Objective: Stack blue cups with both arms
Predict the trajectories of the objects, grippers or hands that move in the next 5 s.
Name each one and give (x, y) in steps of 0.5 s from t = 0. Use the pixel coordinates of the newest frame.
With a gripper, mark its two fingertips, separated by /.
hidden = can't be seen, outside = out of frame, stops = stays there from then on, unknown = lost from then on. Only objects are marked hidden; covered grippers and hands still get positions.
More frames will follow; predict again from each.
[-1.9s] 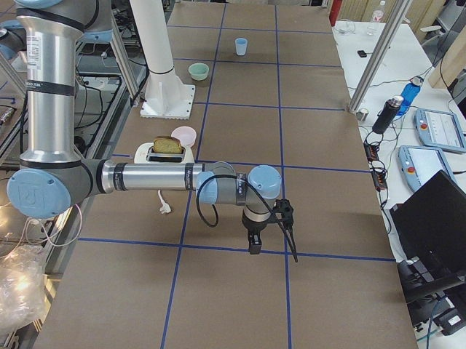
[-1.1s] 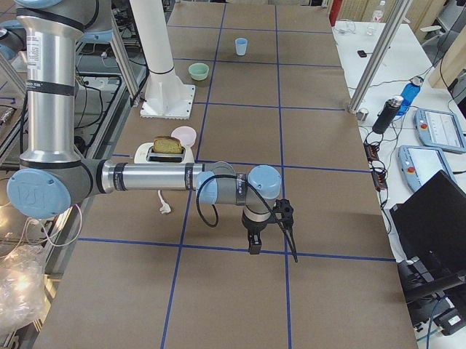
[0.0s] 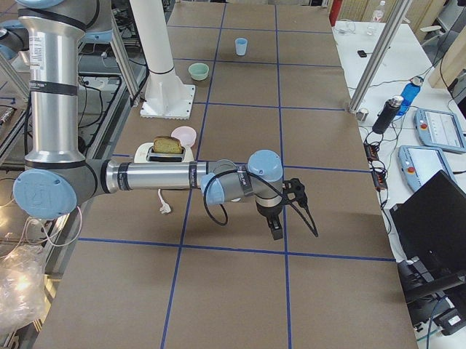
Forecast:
light blue cup: (241, 47) (241, 47) (241, 47) (241, 47) (241, 47) (242, 47) (251, 54) (258, 63) (255, 83) (253, 97) (253, 97)
left gripper: outside outside outside (246, 34)/(246, 31) (244, 39)/(244, 36) (243, 43)/(243, 41) (252, 49)/(252, 47) (259, 57)/(259, 56) (256, 77)/(256, 75) (253, 91)/(253, 90) (255, 90)/(255, 87)

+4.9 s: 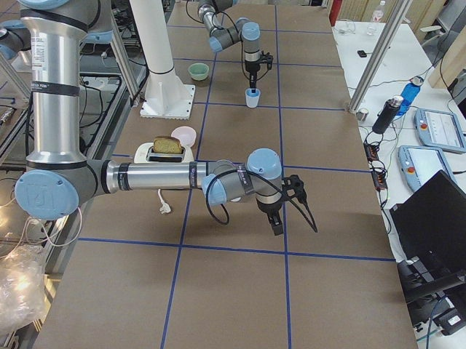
light blue cup: (234, 190) (234, 190) (234, 190) (234, 190) (234, 190) (234, 190) (234, 190) (238, 186) (246, 161) (257, 123) (268, 86)
left gripper: (253, 93)/(253, 90) (261, 78)/(261, 75) outside outside outside outside outside outside outside outside outside
right gripper: (279, 235)/(278, 229) (281, 232)/(279, 226) (274, 217)/(273, 211) (267, 201)/(267, 195) (261, 202)/(259, 195) (255, 203)/(252, 196) (249, 204)/(245, 196) (248, 196)/(246, 192) (253, 168)/(251, 165) (261, 128)/(260, 126) (268, 89)/(268, 87)

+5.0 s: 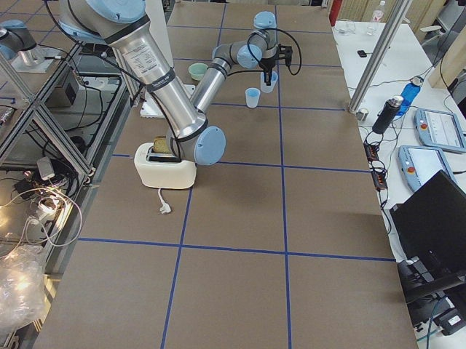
light blue cup: (269, 82) (258, 82) (253, 84) (251, 89) (250, 93) stops
right gripper: (269, 85)/(269, 83) (257, 83)/(257, 81) (252, 86)/(251, 84) (250, 90)/(249, 88) (249, 94)/(248, 92) (252, 96)/(251, 93) (272, 100)/(270, 97) (298, 141)/(302, 136) (289, 207)/(295, 204) (274, 227)/(278, 223) (260, 248)/(261, 243)

